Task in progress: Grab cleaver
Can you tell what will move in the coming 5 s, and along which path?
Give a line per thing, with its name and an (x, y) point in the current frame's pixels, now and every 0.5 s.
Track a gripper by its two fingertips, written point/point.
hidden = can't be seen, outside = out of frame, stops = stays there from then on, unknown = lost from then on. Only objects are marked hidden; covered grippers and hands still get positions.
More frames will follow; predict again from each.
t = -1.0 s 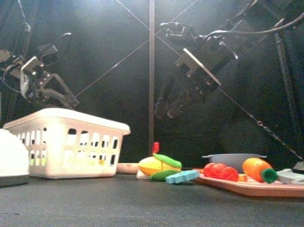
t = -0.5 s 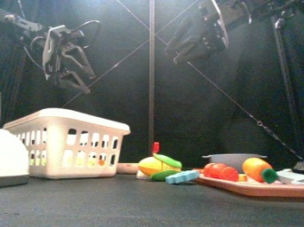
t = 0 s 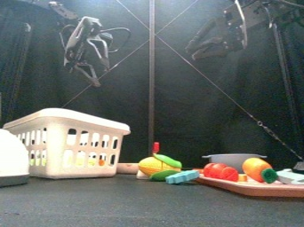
left gripper: (107, 70)/(98, 86) (108, 81)/(92, 87) (95, 113)/(77, 117) (85, 138)/(66, 141) (80, 150)/(63, 154) (80, 156)/(64, 162) (81, 156)/(65, 163) (80, 156)/(65, 163) (81, 156)/(66, 163) (81, 158)/(66, 165) (77, 160)/(65, 165)
right gripper: (187, 51)/(194, 58) (198, 50)/(203, 57) (196, 54)/(202, 63) (194, 55)/(200, 64) stops

